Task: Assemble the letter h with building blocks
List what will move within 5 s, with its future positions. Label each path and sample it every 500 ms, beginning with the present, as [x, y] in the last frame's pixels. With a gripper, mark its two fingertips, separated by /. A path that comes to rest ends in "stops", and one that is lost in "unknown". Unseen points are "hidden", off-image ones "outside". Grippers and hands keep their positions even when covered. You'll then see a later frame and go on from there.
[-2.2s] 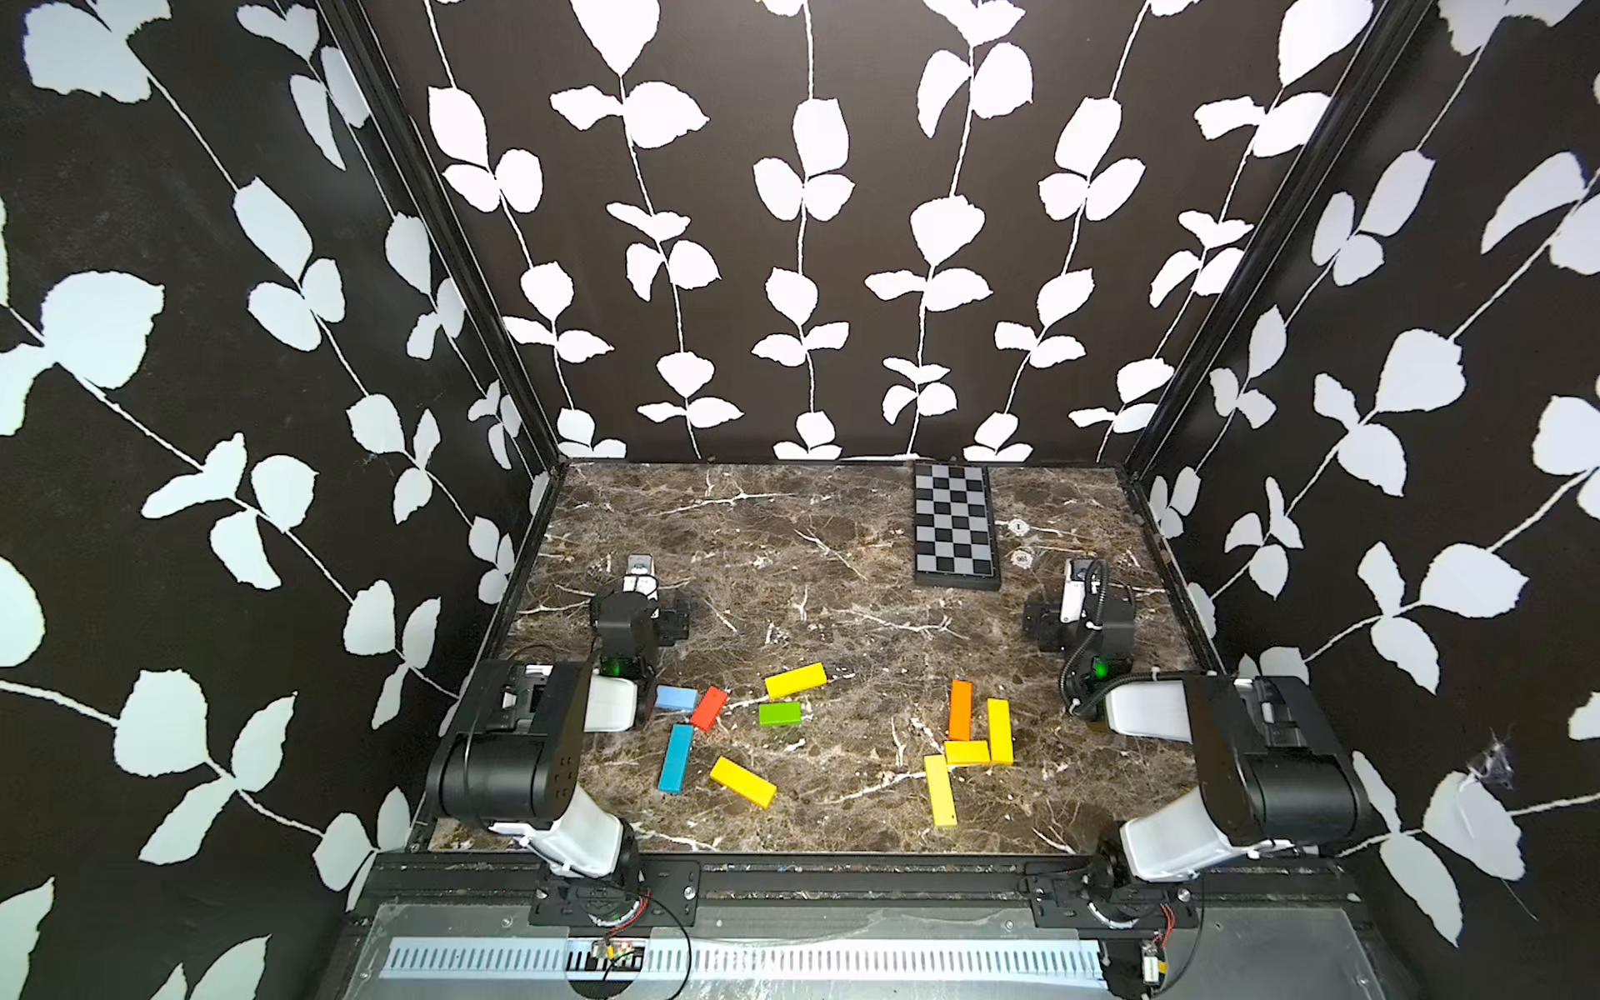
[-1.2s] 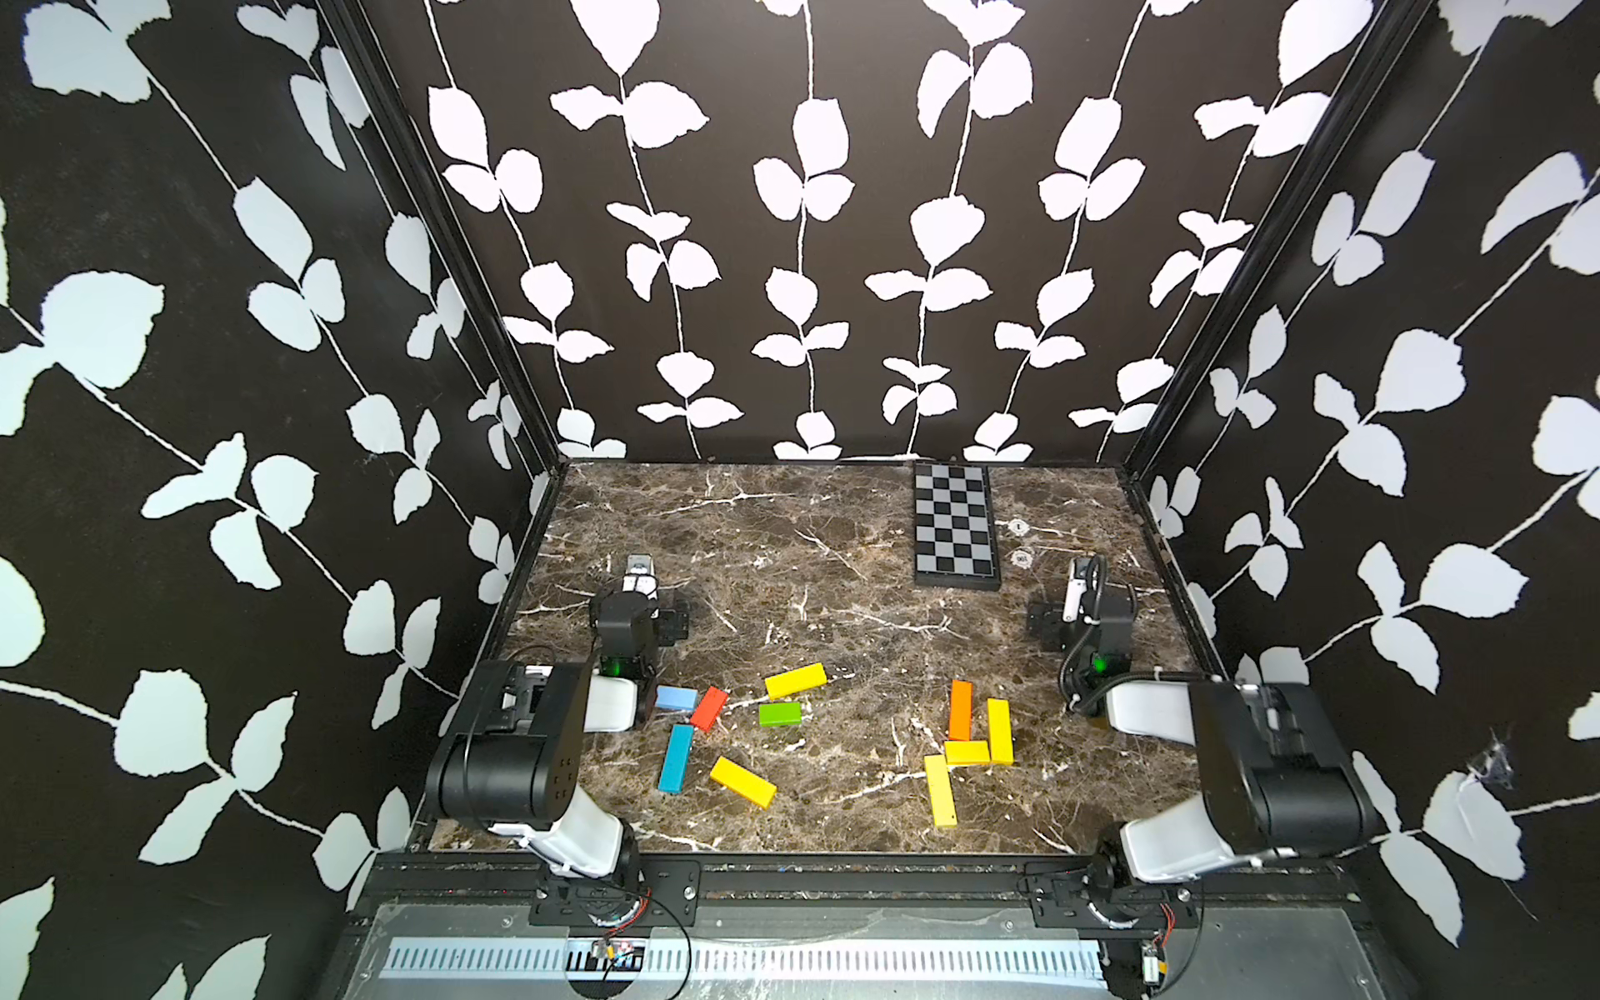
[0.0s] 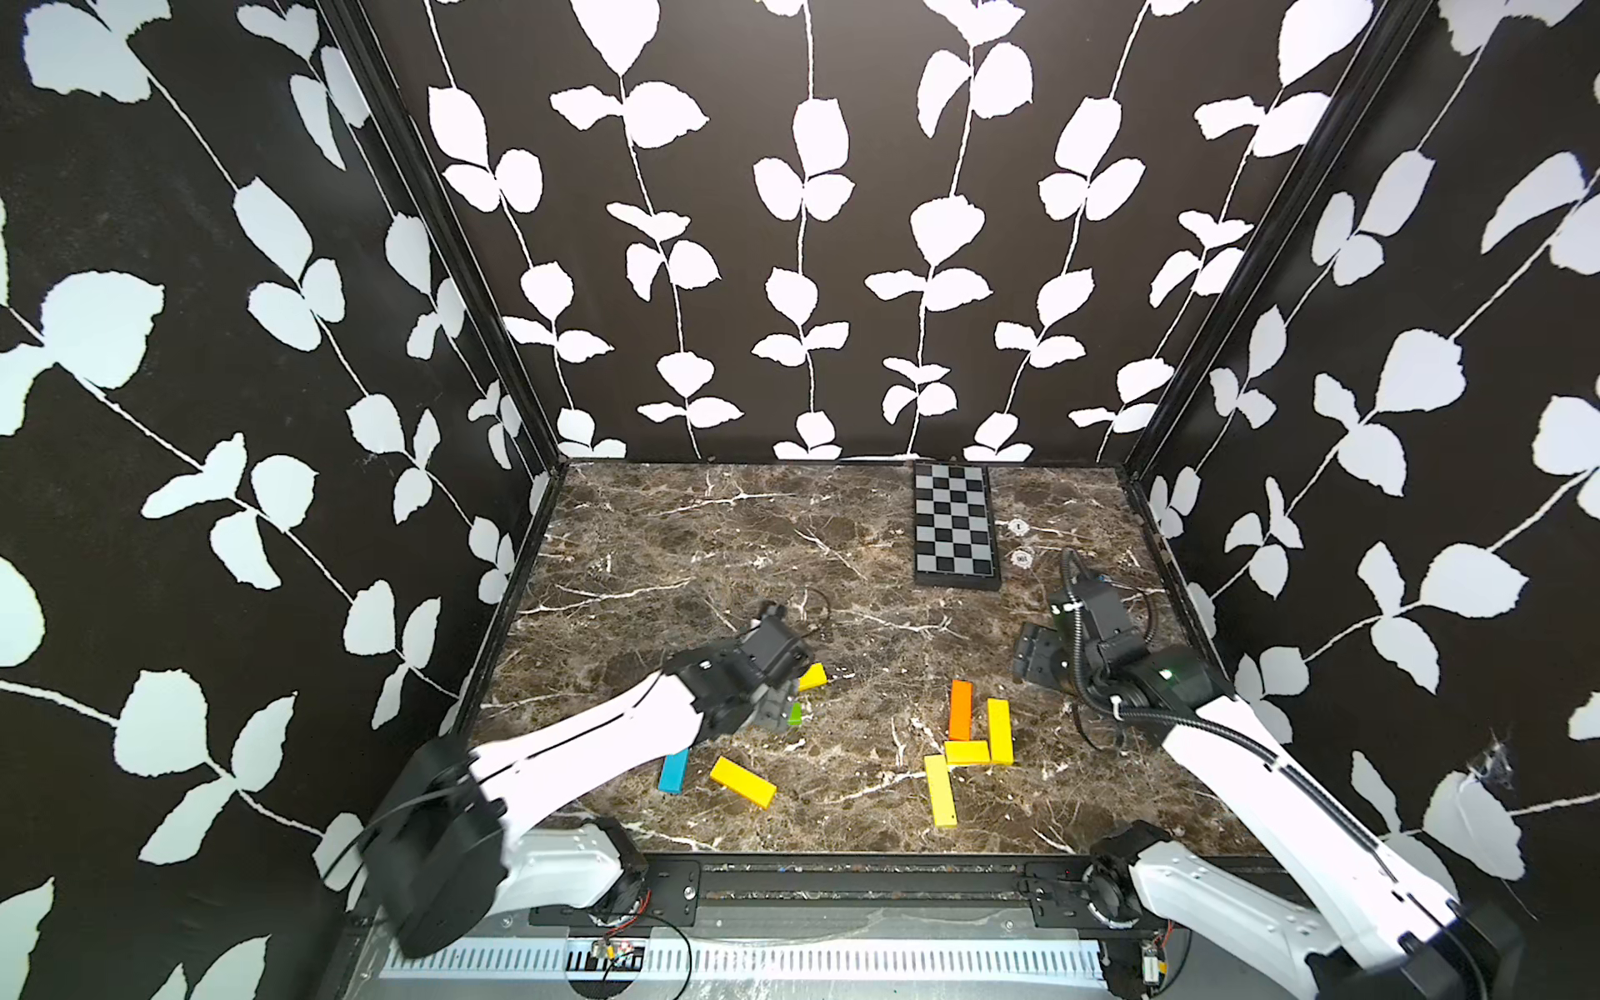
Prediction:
yellow block: [795, 680] [795, 680] [792, 673] [787, 645] [783, 622] [784, 624] [785, 623] [785, 623] [785, 623] hidden hidden
left gripper: [768, 712]/[792, 717] [808, 687]/[823, 705] [783, 666]/[806, 679] [771, 642]/[805, 647] [765, 622]/[800, 622] [765, 625]/[801, 625] [753, 631]/[790, 631] [757, 667]/[778, 677] [787, 706]/[787, 731] [788, 688]/[788, 711] [791, 665]/[791, 687]
right gripper: [1017, 667]/[1048, 677] [1015, 670]/[1045, 680] [1019, 671]/[1050, 681] [1020, 673]/[1049, 684] [1013, 674]/[1043, 686] [1005, 673]/[1035, 686] [985, 680]/[1017, 689] [960, 686]/[992, 691] stops

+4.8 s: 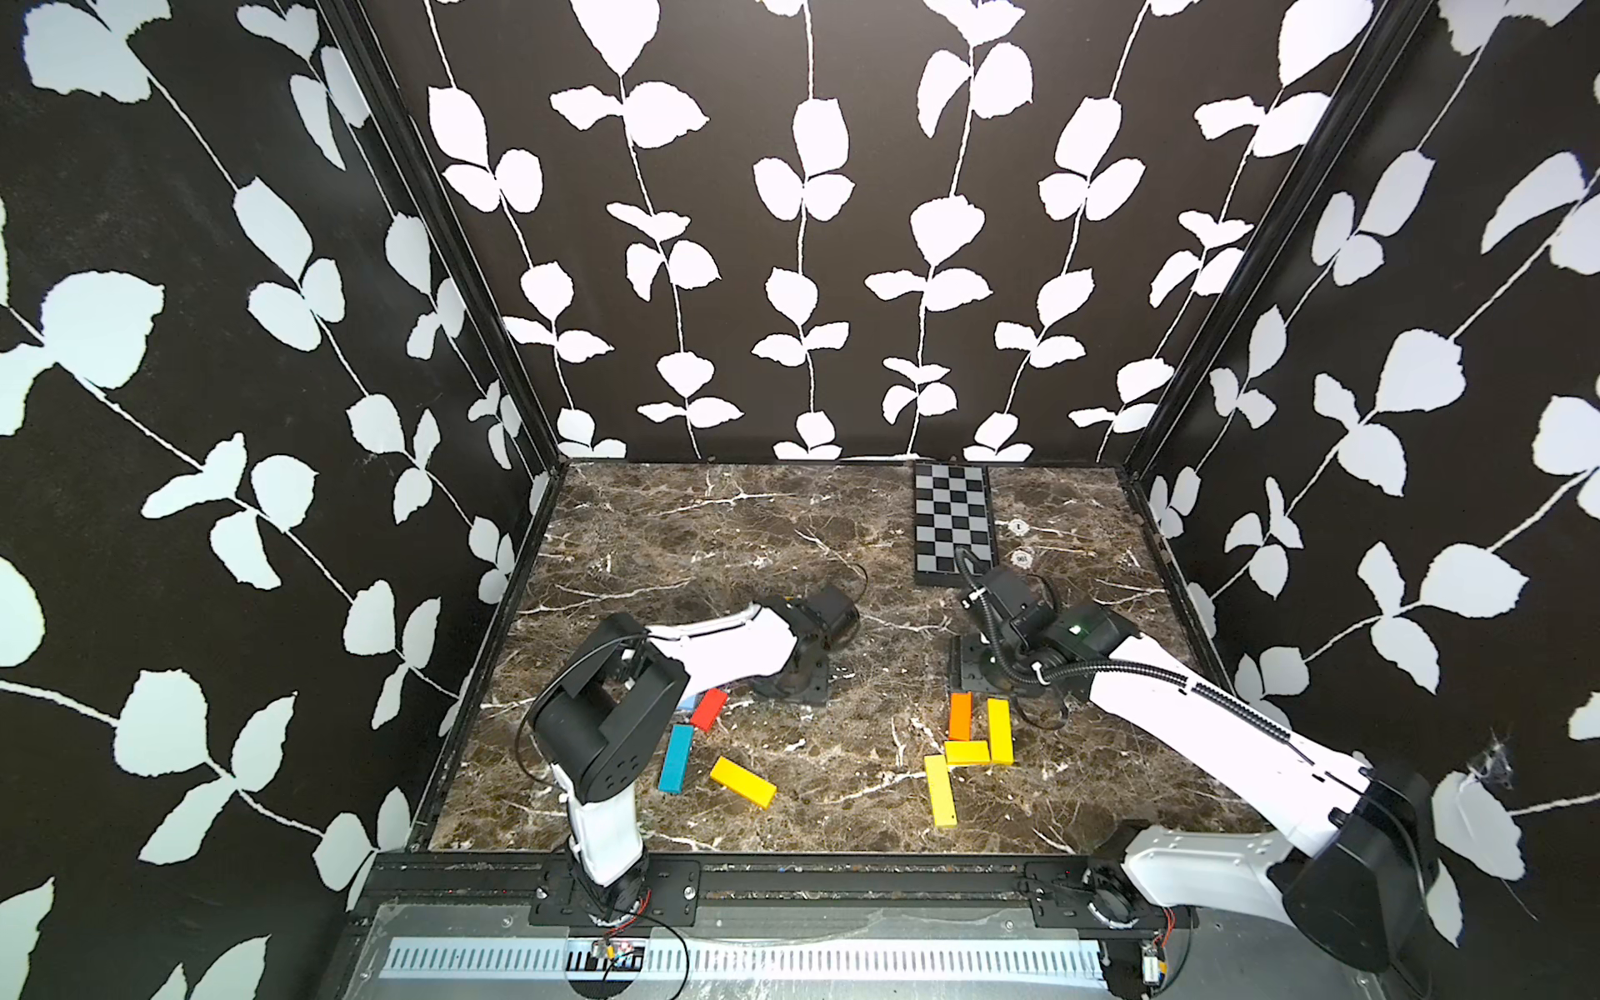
left gripper: [790, 675]/[790, 697] [792, 650]/[792, 672] [785, 645]/[785, 667] [788, 642]/[788, 665] [791, 642]/[791, 665] [792, 642]/[792, 665] [791, 641]/[791, 663] [785, 631]/[785, 656] [750, 672]/[748, 696] [726, 704]/[723, 726] [714, 694]/[712, 717]
right gripper: [955, 682]/[988, 687] [955, 682]/[988, 687] [955, 682]/[988, 687] [955, 682]/[988, 687] [955, 682]/[988, 687] [955, 682]/[988, 687] [955, 682]/[988, 687] [955, 681]/[988, 686] [919, 698]/[952, 695] [896, 709]/[928, 702] [897, 707]/[930, 700]

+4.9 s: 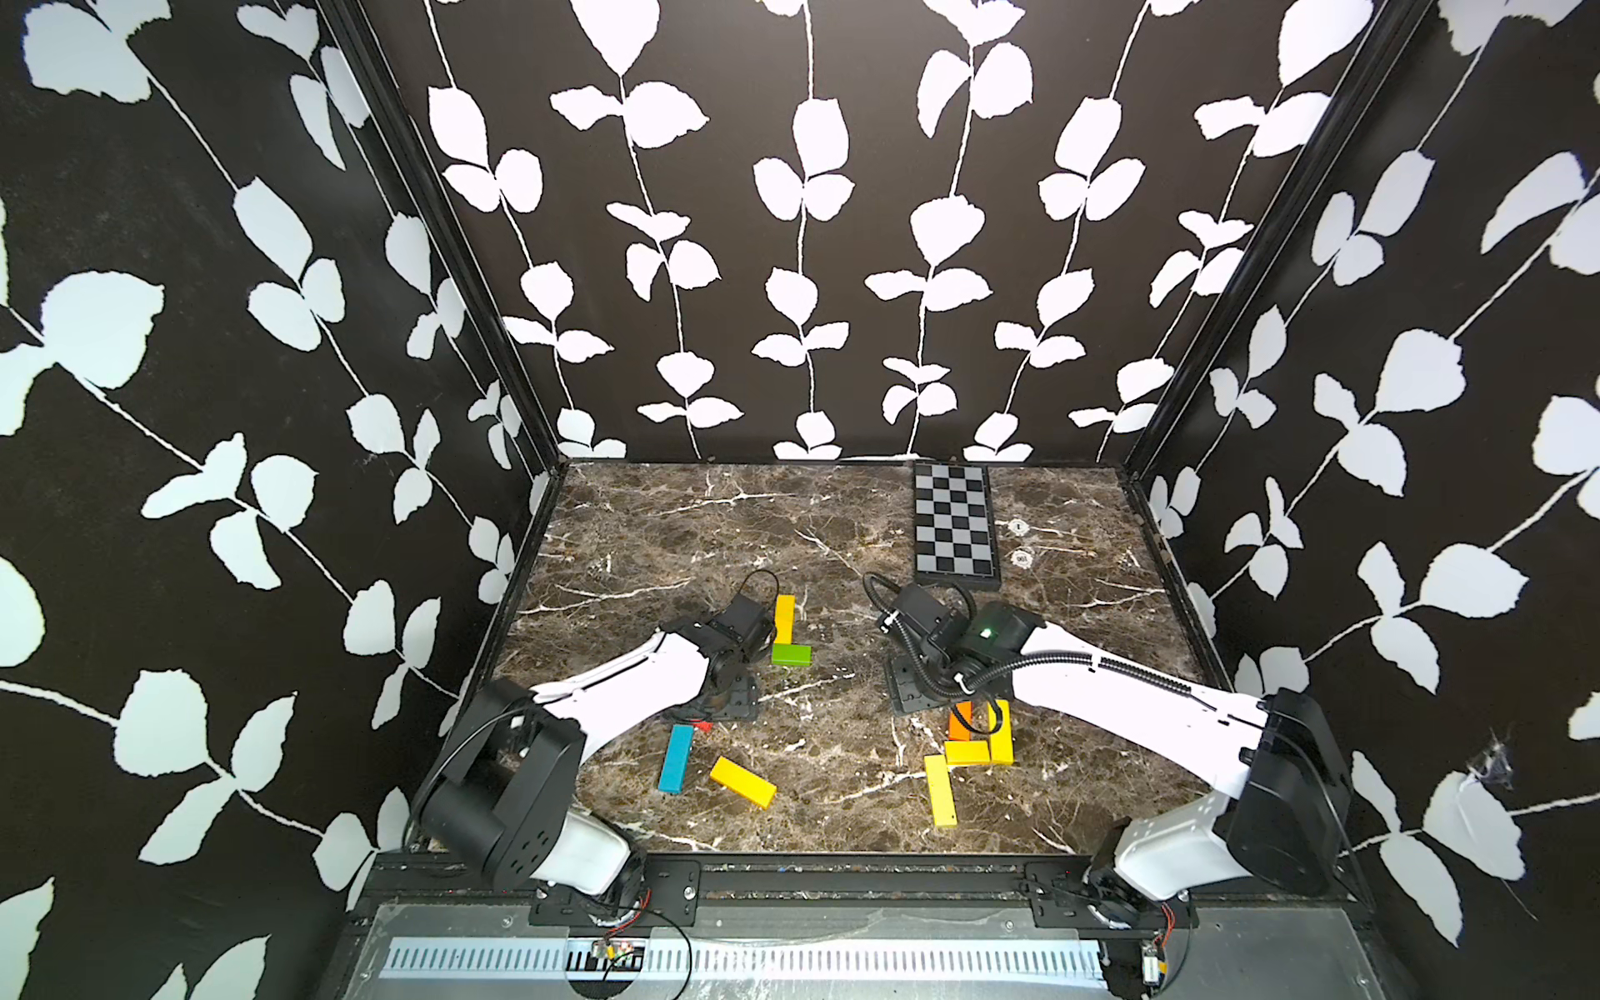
light blue block: hidden hidden [675, 700] [680, 700] hidden hidden hidden hidden [865, 662] stops
left gripper: [720, 697]/[717, 720] [688, 682]/[692, 705] [683, 672]/[688, 692] [685, 680]/[690, 700] [688, 683]/[693, 705] [688, 683]/[693, 706] [754, 619]/[755, 641] [850, 640]/[842, 663] [872, 631]/[862, 655] [756, 615]/[784, 618] [738, 653]/[765, 656]
right gripper: [897, 707]/[930, 700] [897, 707]/[930, 700] [903, 705]/[935, 700] [903, 705]/[935, 700] [903, 705]/[935, 700] [906, 705]/[938, 700] [957, 675]/[990, 678] [994, 671]/[1025, 682] [977, 662]/[1007, 671] [900, 628]/[930, 634] [856, 640]/[894, 651]

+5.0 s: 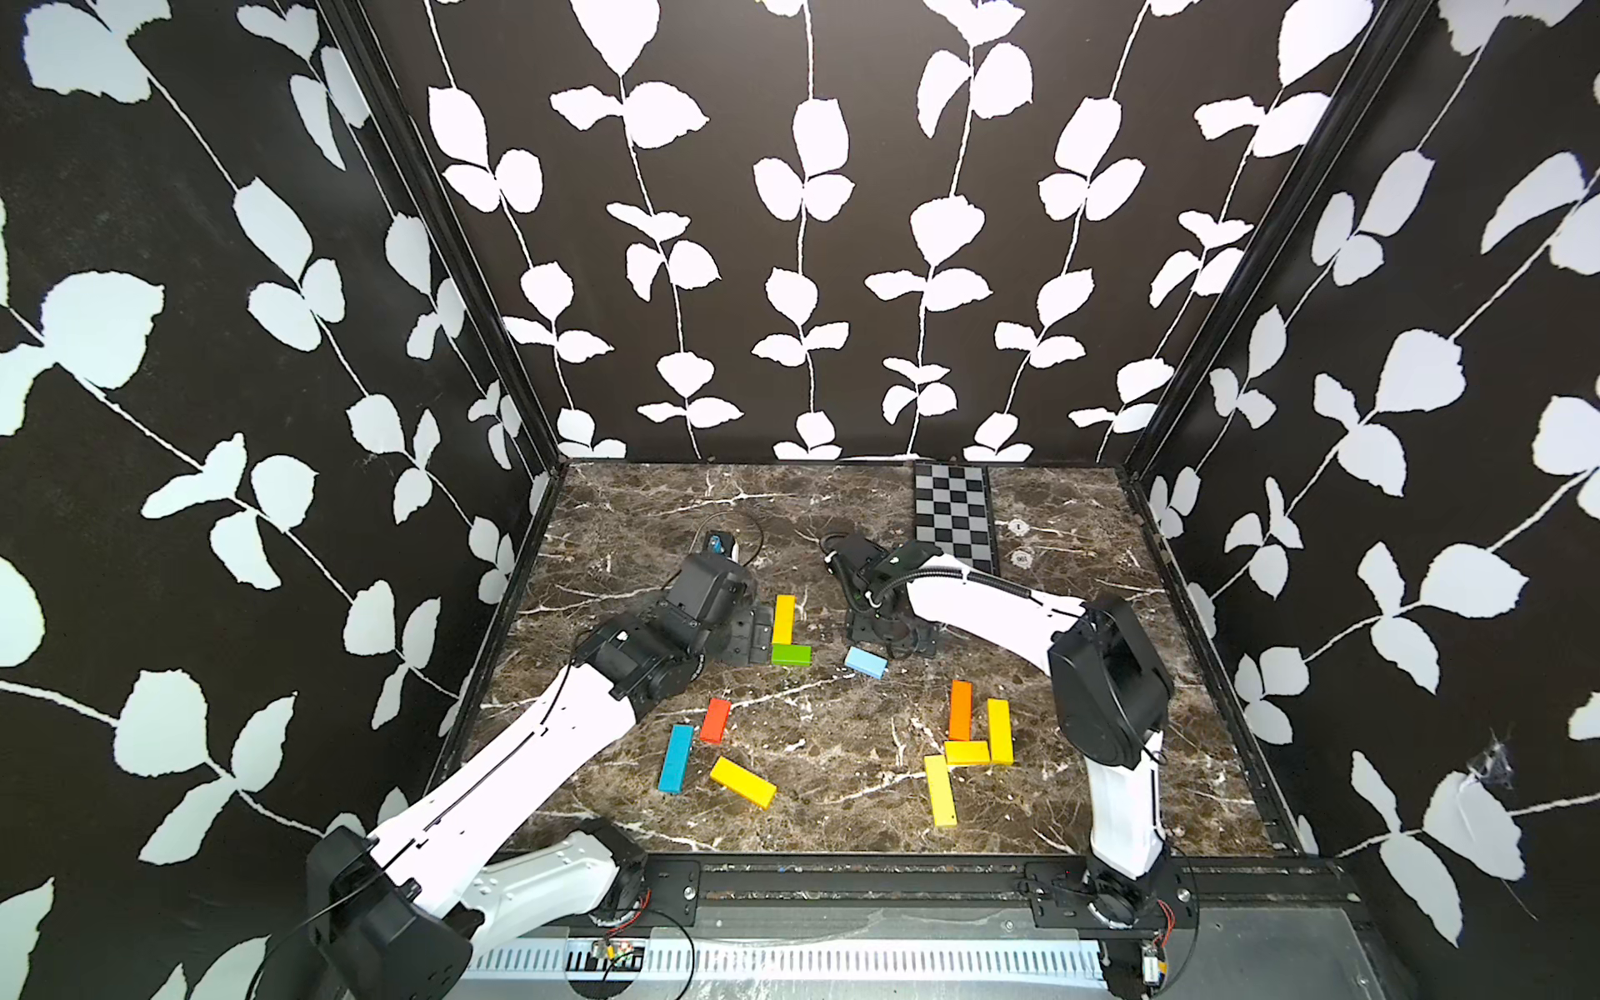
light blue block: [865, 662] [864, 663] [856, 666] [843, 664] [839, 661] stops
right gripper: [857, 640]/[895, 650] [842, 647]/[879, 658] [835, 658]/[873, 665] [822, 659]/[861, 663] [821, 651]/[861, 658] [818, 643]/[860, 655] stops

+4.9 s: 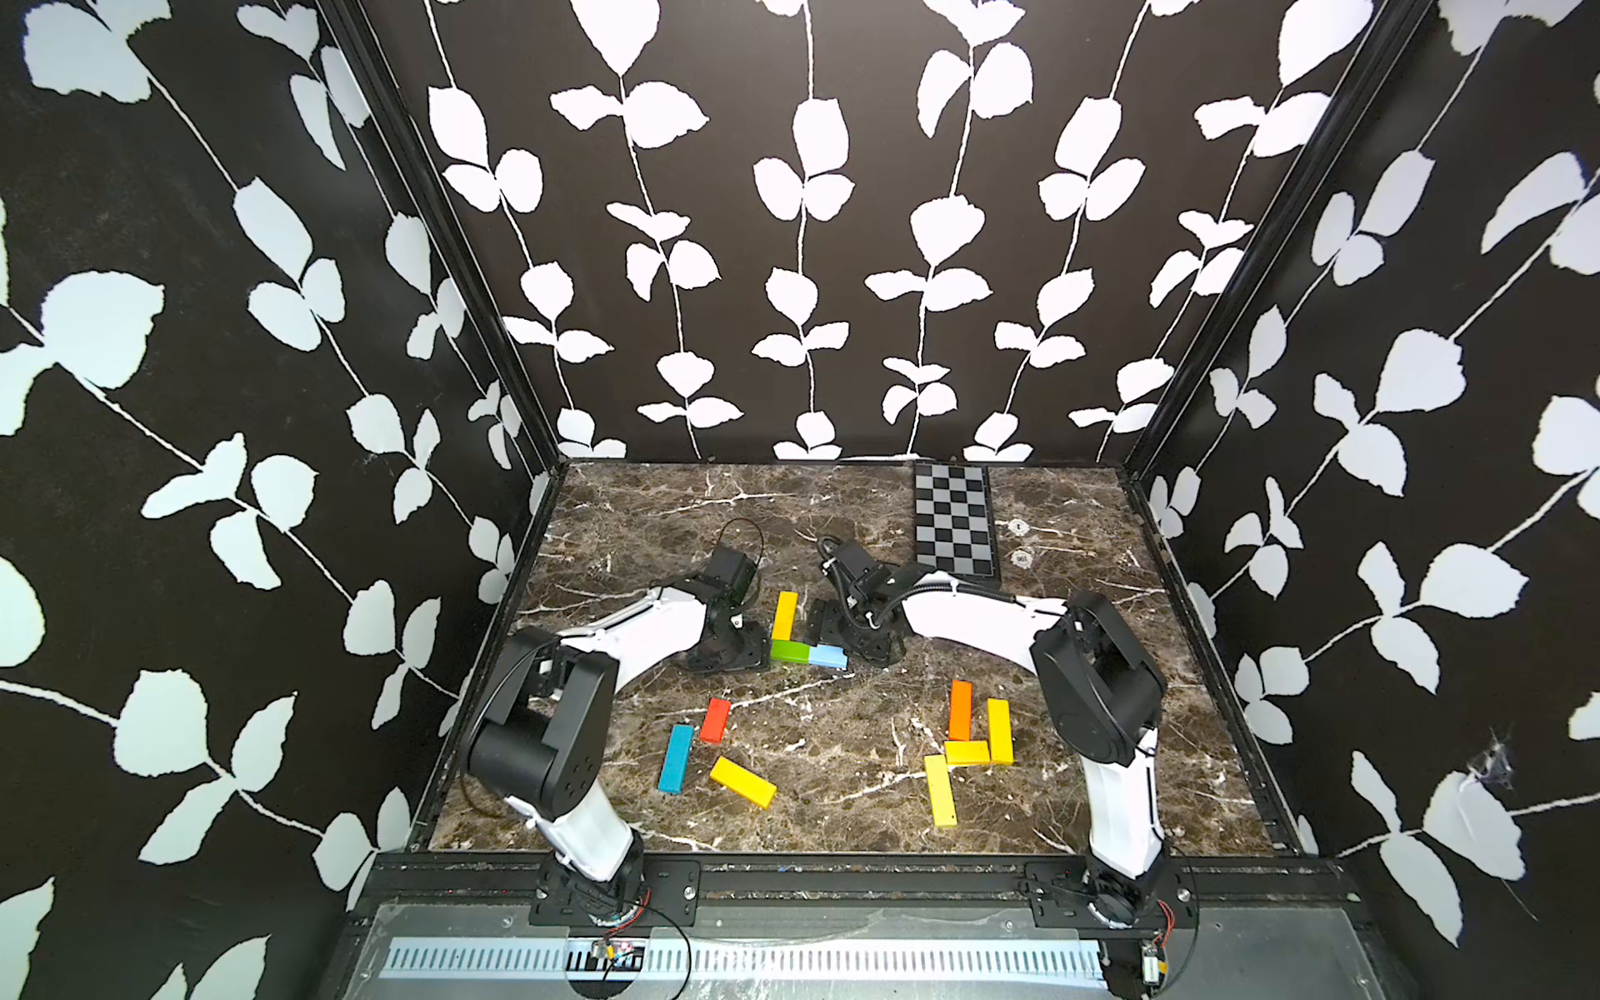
yellow block: [743, 782] [743, 782] [743, 782] [743, 782] [743, 782] [743, 782] hidden [783, 762] [781, 761] [815, 734] [797, 710]
left gripper: [748, 662]/[768, 660] [751, 629]/[773, 628] [752, 620]/[775, 618] [754, 620]/[775, 618] [735, 636]/[756, 634] [670, 694]/[699, 689] [657, 712]/[688, 707] [661, 730]/[691, 723] stops
right gripper: [815, 637]/[855, 655] [827, 634]/[863, 651] [832, 634]/[867, 652] [832, 635]/[868, 652] [817, 662]/[850, 671] [751, 785]/[777, 766] [756, 797]/[781, 774] [768, 783]/[795, 761] [768, 776]/[796, 754] [799, 747]/[832, 730] [778, 719]/[814, 709]

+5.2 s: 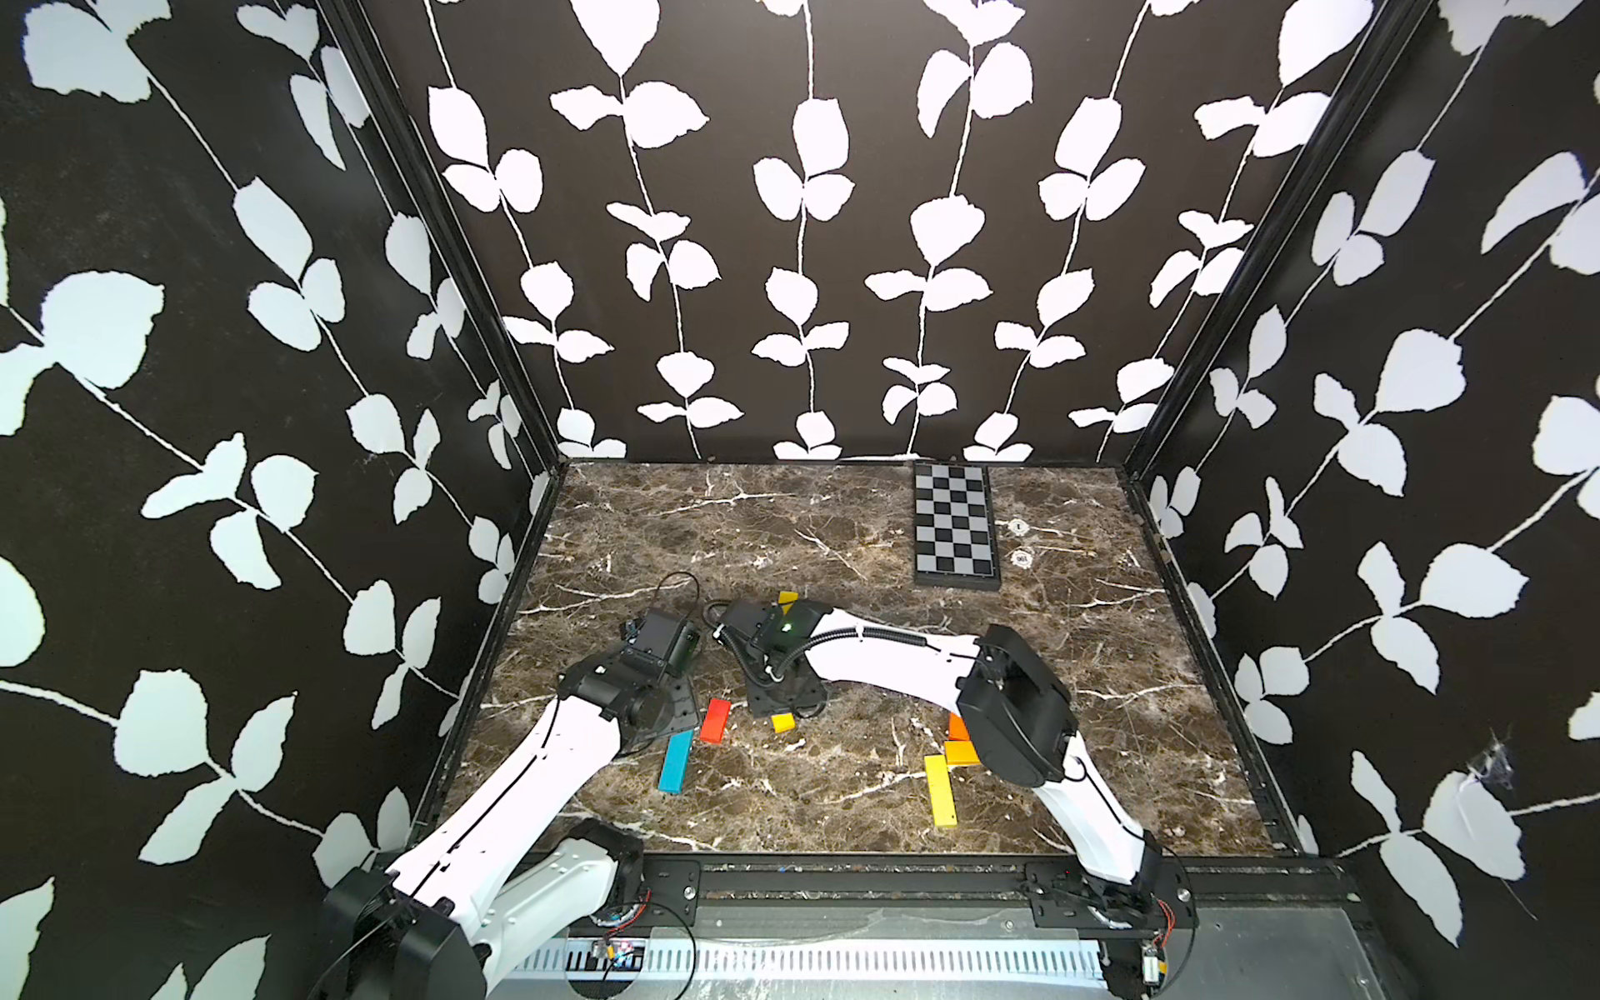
left gripper: [668, 730]/[697, 722] [728, 712]/[755, 712] [770, 707]/[803, 712] [769, 695]/[802, 700] [764, 687]/[797, 692] stops
right gripper: [757, 707]/[795, 700] [832, 662]/[865, 657] [917, 675]/[950, 680] [925, 672]/[958, 680] stops

